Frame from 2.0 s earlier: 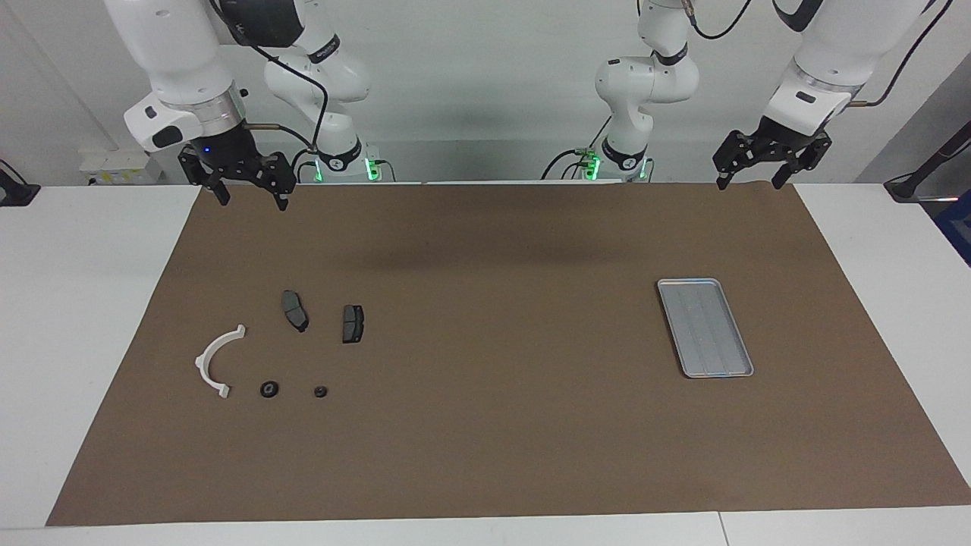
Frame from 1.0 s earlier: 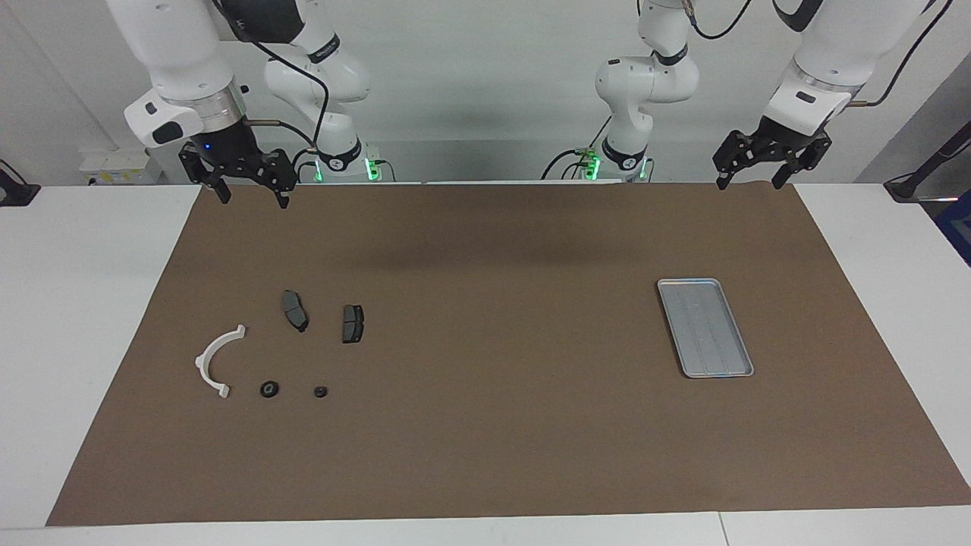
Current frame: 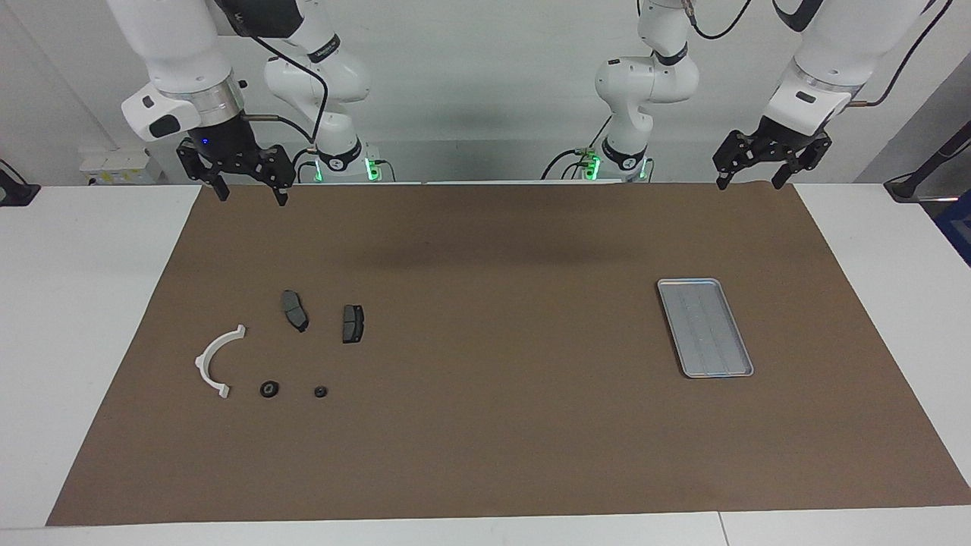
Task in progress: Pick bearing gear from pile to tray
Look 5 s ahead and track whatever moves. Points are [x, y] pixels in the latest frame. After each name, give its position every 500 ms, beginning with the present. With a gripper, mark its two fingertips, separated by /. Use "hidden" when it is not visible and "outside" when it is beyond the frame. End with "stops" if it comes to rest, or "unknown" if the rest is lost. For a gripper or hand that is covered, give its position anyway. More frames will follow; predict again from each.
robot's right gripper: [227, 197]/[281, 202] [227, 197]/[281, 202] [220, 198]/[274, 203] [215, 203]/[269, 209] [217, 204]/[271, 210] [220, 206]/[274, 212] [222, 212]/[275, 217] [231, 250]/[282, 255] [250, 306]/[295, 316] [259, 327]/[302, 339] [274, 354]/[316, 368]

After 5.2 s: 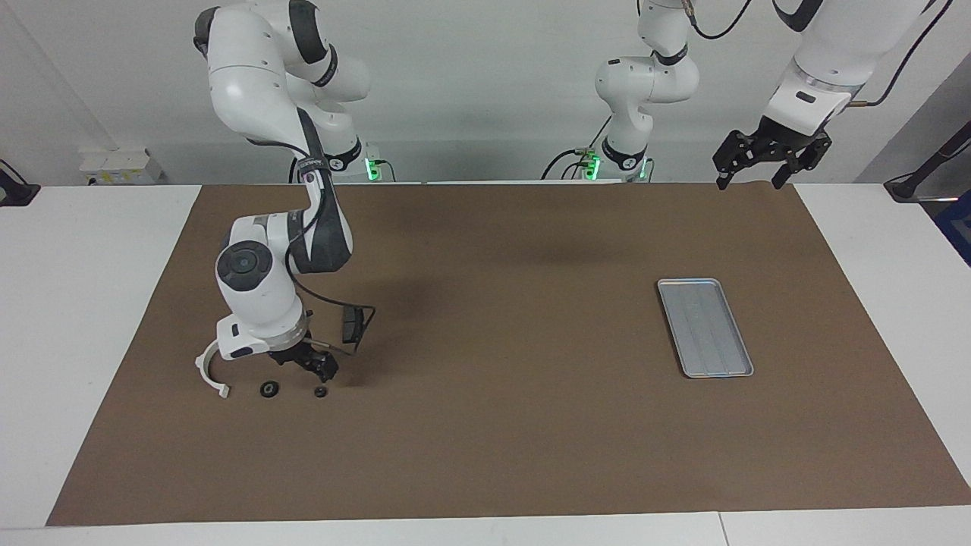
robot's right gripper: [284, 363]/[324, 379] [296, 370]/[334, 389] [296, 383]/[333, 401] [297, 385]/[335, 403] [300, 384]/[337, 403] [300, 384]/[337, 403] [305, 387]/[335, 402] [308, 390]/[331, 402] [315, 394]/[325, 399] [315, 394]/[324, 399] [308, 387]/[318, 392]

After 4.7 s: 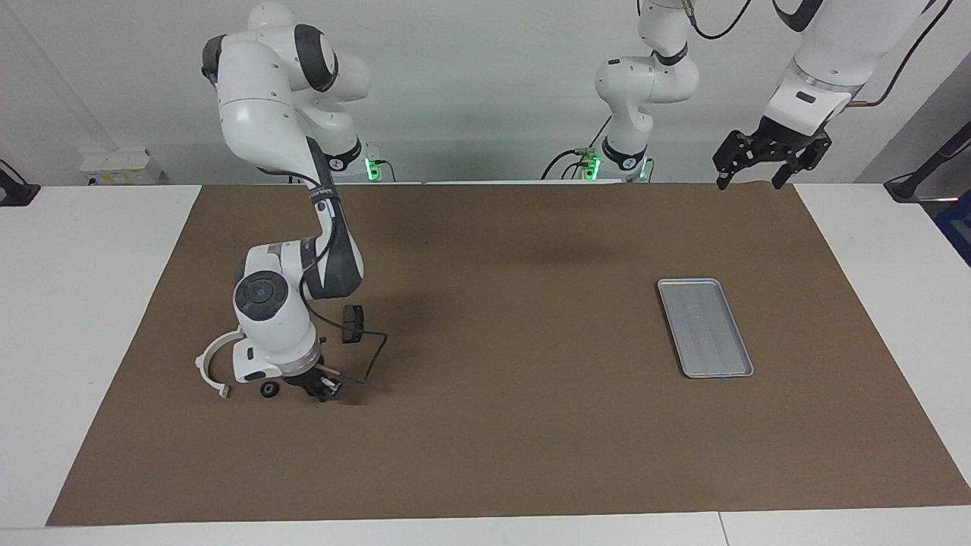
small black bearing gear: [322, 397] [317, 377] [369, 333] [431, 303] [477, 300] [500, 313] [515, 328] [507, 332] [504, 332] stops
robot's right gripper: [312, 393]/[322, 398] [305, 372]/[315, 377] [346, 320]/[357, 325] [420, 297]/[430, 303] [467, 293]/[477, 299] [494, 310]/[503, 316] [506, 324]/[516, 329] [497, 328]/[506, 333] [497, 329]/[506, 334] [490, 322]/[512, 334] [477, 309]/[512, 330]

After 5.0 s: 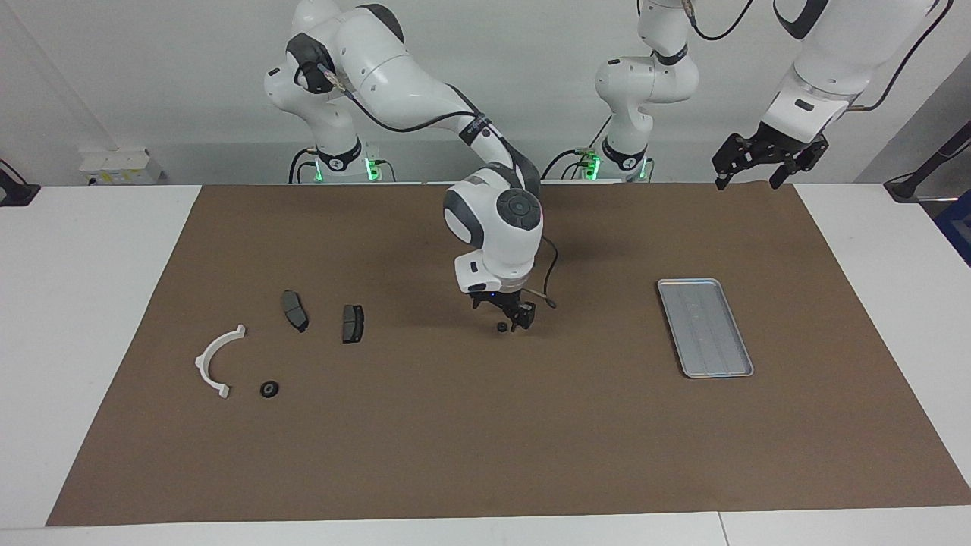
robot's left gripper: [723, 185]/[773, 184] [720, 185]/[770, 184] [695, 193]/[743, 189] [623, 217]/[669, 211] [543, 269]/[586, 263] [503, 300]/[544, 292] [494, 320]/[535, 311] [490, 324]/[530, 316] [484, 321]/[524, 314] stops
robot's right gripper: [477, 309]/[512, 330] [444, 313]/[480, 338] [380, 327]/[423, 348] [311, 344]/[359, 358] [266, 352]/[317, 362] [223, 358]/[276, 364] [207, 368]/[257, 375] [211, 373]/[256, 382] [235, 373]/[274, 386] [250, 378]/[287, 392] [258, 380]/[294, 394]

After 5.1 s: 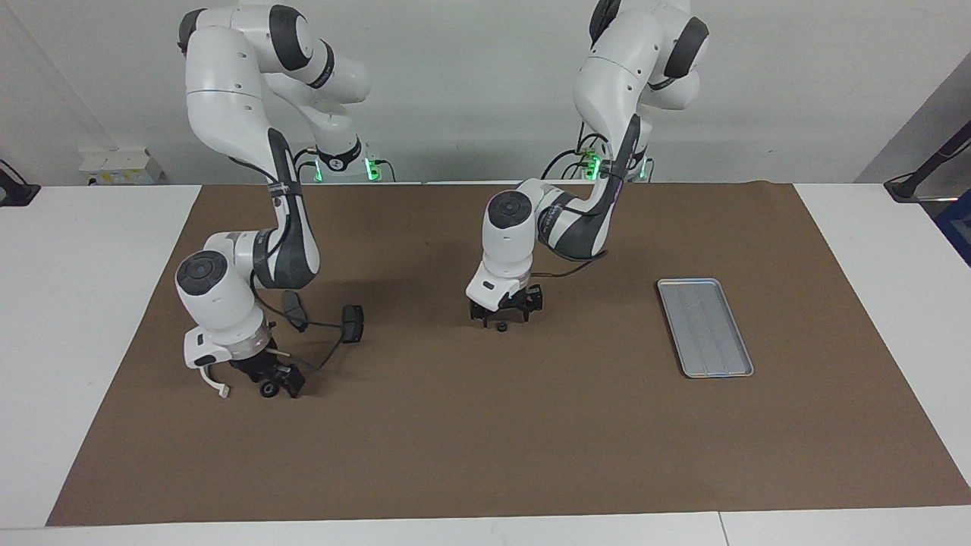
small black bearing gear: [501, 326] [502, 326] [511, 327] [559, 325] [695, 281] [716, 285] [709, 293] [700, 296] [696, 301] stops
larger black bearing gear: [269, 388] [270, 390] [272, 393] [269, 390] [266, 375] [345, 346] [430, 316] [481, 300] [508, 304] [515, 313] [516, 314]
robot's left gripper: [486, 326]/[523, 321] [495, 329]/[516, 326] [503, 331]/[513, 329] [545, 332]/[555, 330] [691, 273]/[704, 274] [727, 296]/[738, 298] [705, 291]/[716, 293] [698, 295]/[708, 297] [692, 302]/[702, 304] stops
robot's right gripper: [258, 380]/[293, 395] [262, 385]/[287, 395] [269, 388]/[283, 394] [262, 386]/[277, 392] [254, 371]/[271, 377] [332, 340]/[349, 346] [430, 309]/[445, 317] [476, 293]/[490, 301] [503, 301]/[517, 309] [511, 310]/[524, 317] [511, 311]/[524, 318]

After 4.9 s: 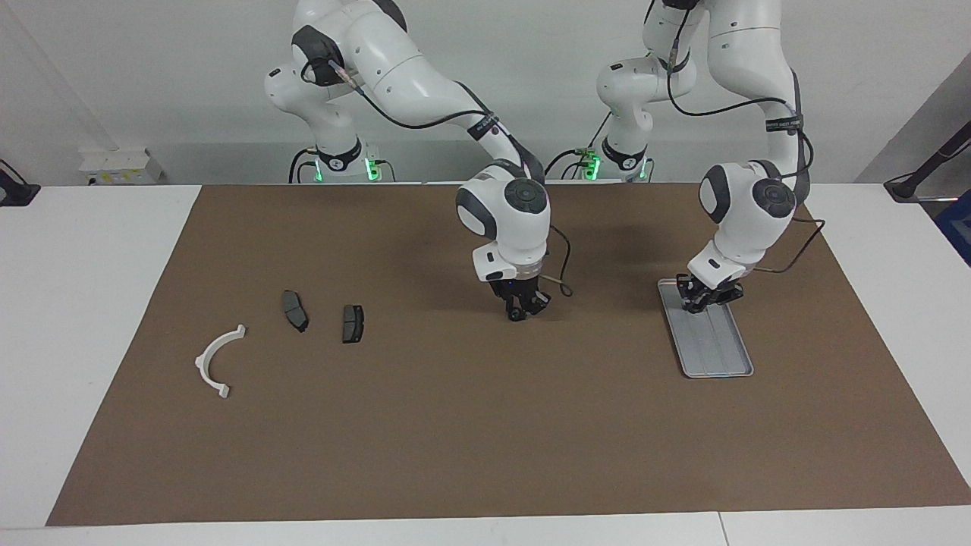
robot's left gripper: [690, 309]/[700, 310] [683, 307]/[707, 311] [689, 296]/[732, 301] [616, 292]/[658, 287] [529, 272]/[571, 265] [499, 299]/[538, 290] [498, 317]/[537, 308] [503, 325]/[542, 316] [503, 325]/[541, 316] [503, 321]/[539, 312] [510, 320]/[525, 316]
robot's right gripper: [511, 311]/[524, 318] [501, 306]/[528, 323] [485, 304]/[517, 328] [415, 317]/[454, 340] [327, 336]/[374, 349] [245, 344]/[298, 349] [225, 345]/[279, 351] [216, 345]/[269, 352] [214, 345]/[266, 352] [209, 342]/[262, 349] [197, 320]/[253, 325]

